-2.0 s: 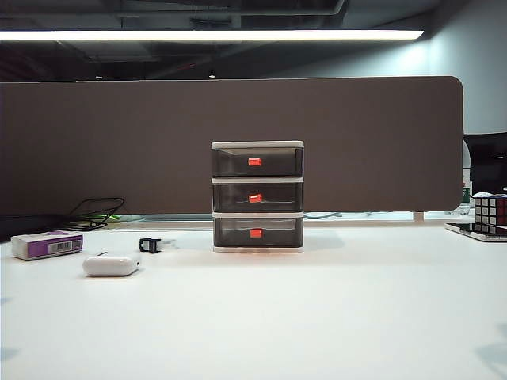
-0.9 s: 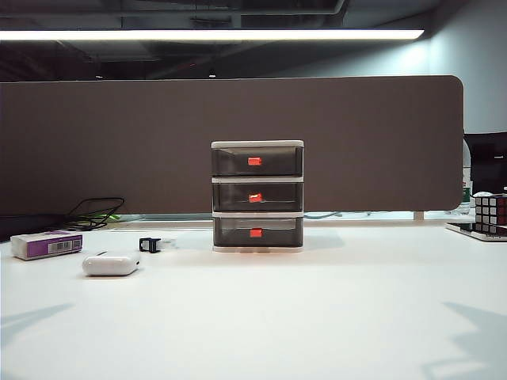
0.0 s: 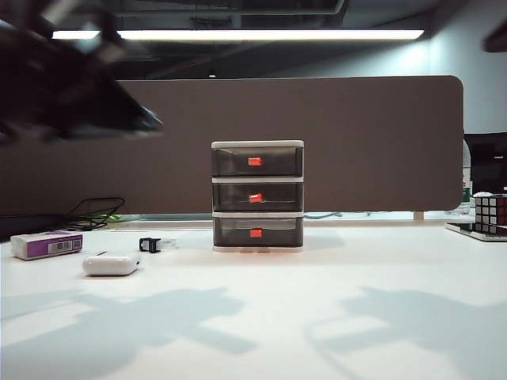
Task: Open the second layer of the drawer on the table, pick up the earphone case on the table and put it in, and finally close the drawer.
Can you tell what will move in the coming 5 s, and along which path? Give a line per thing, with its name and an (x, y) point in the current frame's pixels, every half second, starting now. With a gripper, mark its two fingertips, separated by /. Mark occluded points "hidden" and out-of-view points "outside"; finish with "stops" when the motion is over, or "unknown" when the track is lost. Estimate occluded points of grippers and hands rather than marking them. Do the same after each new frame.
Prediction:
robot's left gripper: (151, 119)/(152, 118) (255, 133)/(256, 132) (247, 159)/(265, 156) (247, 192)/(284, 185) (240, 197)/(277, 191) (246, 180)/(281, 172) (238, 198)/(272, 192) (234, 200)/(267, 195) (235, 198)/(268, 192) (243, 200)/(270, 195) (246, 199)/(267, 195)
robot's right gripper: (489, 48)/(489, 48) (373, 65)/(373, 65) (302, 89)/(302, 89) (280, 103)/(280, 103) (269, 79)/(269, 79) (258, 109)/(258, 109) (238, 107)/(238, 107) (238, 115)/(238, 115) (238, 123)/(238, 123) stops

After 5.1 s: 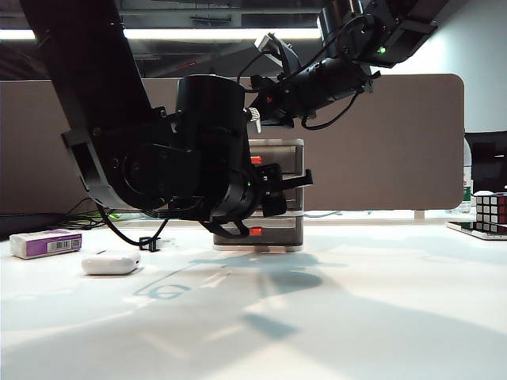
robot's left gripper: (245, 199)/(268, 195) (245, 196)/(267, 192) (241, 196)/(263, 191) (245, 193)/(266, 189) (253, 192)/(257, 191) (254, 194)/(255, 194) (256, 196)/(258, 195) (263, 196)/(265, 196) (260, 199)/(262, 199) (244, 226)/(245, 225) (244, 210)/(257, 208)
robot's right gripper: (239, 125)/(239, 125) (237, 126)/(237, 126) (237, 129)/(237, 129) (237, 131)/(237, 131) (237, 131)/(237, 131) (241, 135)/(241, 135) (246, 144)/(246, 144) (246, 148)/(246, 148) (240, 144)/(240, 144) stops

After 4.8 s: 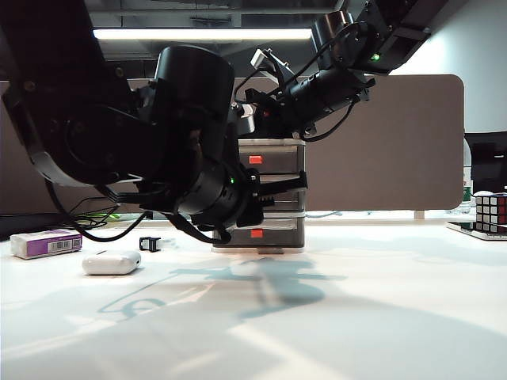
small white three-drawer cabinet: (258, 196) (258, 196) (258, 196) (258, 196) (258, 196) (258, 196) (258, 196) (260, 196) (265, 196) (268, 196) (269, 196)
translucent second drawer with red handle: (258, 197) (258, 197) (258, 197) (258, 197) (258, 197) (258, 197) (258, 197) (261, 197) (265, 197) (269, 196) (270, 196)
robot's left gripper: (249, 208)/(250, 208) (246, 204)/(272, 199) (247, 206)/(271, 202) (242, 203)/(266, 198) (250, 198)/(260, 196) (252, 201)/(262, 199) (257, 199)/(258, 199) (262, 201)/(264, 200) (273, 200)/(274, 200) stops
robot's right gripper: (241, 145)/(241, 145) (241, 145)/(241, 145) (241, 145)/(241, 145) (241, 145)/(241, 145) (241, 145)/(241, 145) (241, 145)/(241, 145) (241, 145)/(241, 145) (241, 146)/(241, 146) (241, 146)/(241, 146) (237, 108)/(237, 108) (253, 132)/(253, 132)

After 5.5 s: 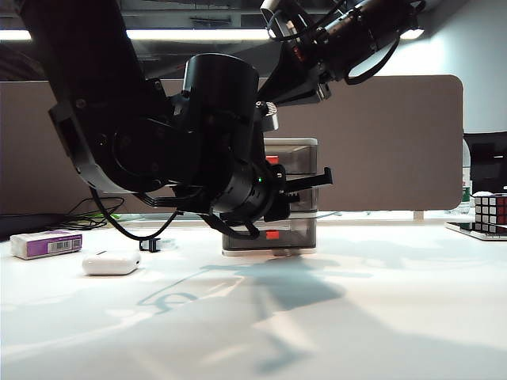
translucent second drawer with red handle: (270, 196) (270, 196) (270, 196) (272, 196) (279, 197) (290, 198) (296, 199) stops
robot's left gripper: (274, 202)/(275, 202) (274, 201)/(276, 201) (274, 199)/(276, 199) (276, 197)/(278, 197) (289, 199)/(290, 199) (311, 200)/(312, 200) (295, 216)/(323, 214) (255, 187)/(286, 182) (130, 157)/(156, 154) (80, 155)/(108, 152) (91, 217)/(105, 225)
robot's right gripper: (254, 110)/(254, 110) (259, 137)/(259, 137) (259, 142)/(259, 142) (258, 152)/(258, 152) (253, 155)/(253, 155) (256, 157)/(256, 157) (254, 155)/(254, 155) (255, 155)/(255, 155) (242, 129)/(242, 129) (240, 107)/(240, 107) (243, 112)/(243, 112)

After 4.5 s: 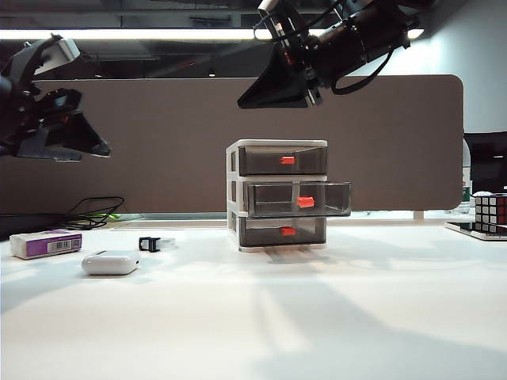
white earphone case: (112, 264) (112, 264) (112, 264) (113, 263) (123, 262) (138, 263) (150, 263) (146, 261) (162, 226) (207, 172) (245, 149)
robot's left gripper: (80, 156)/(105, 153) (90, 215)/(105, 224) (88, 231)/(97, 236) (100, 258)/(102, 263) (113, 266)/(112, 275) (144, 270)/(140, 286) (143, 272)/(140, 286) (143, 271)/(141, 281) (144, 223)/(146, 232) (206, 170)/(210, 179) (234, 135)/(239, 143)
robot's right gripper: (241, 107)/(241, 107) (242, 112)/(242, 112) (244, 116)/(244, 116) (247, 122)/(247, 122) (247, 122)/(247, 122) (248, 123)/(248, 123) (248, 123)/(248, 123) (248, 124)/(248, 124) (248, 125)/(248, 125) (249, 125)/(249, 125) (261, 121)/(261, 121)

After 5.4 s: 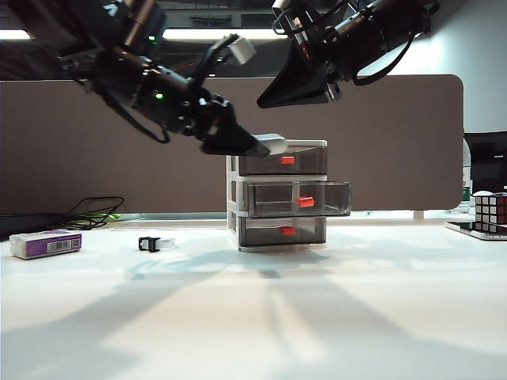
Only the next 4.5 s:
white earphone case: (267, 145) (278, 155) (265, 191) (270, 203) (270, 203) (270, 203) (267, 201) (264, 198) hidden hidden
translucent second drawer with red handle: (296, 199) (296, 199) (293, 199) (292, 199) (292, 199) (292, 199) (288, 197) (281, 195) stops
robot's left gripper: (257, 142)/(265, 148) (267, 151)/(276, 158) (263, 155)/(280, 168) (251, 134)/(264, 144) (273, 126)/(274, 126) (285, 198)/(286, 198) (294, 190)/(294, 190) (270, 198)/(271, 198) (272, 171)/(273, 172) (147, 76)/(148, 77)
robot's right gripper: (261, 107)/(261, 107) (261, 107)/(261, 107) (261, 107)/(261, 107) (262, 94)/(262, 94) (261, 106)/(261, 106) (261, 136)/(261, 136) (266, 146)/(266, 146) (267, 146)/(267, 146) (271, 123)/(271, 123) (327, 39)/(327, 39)

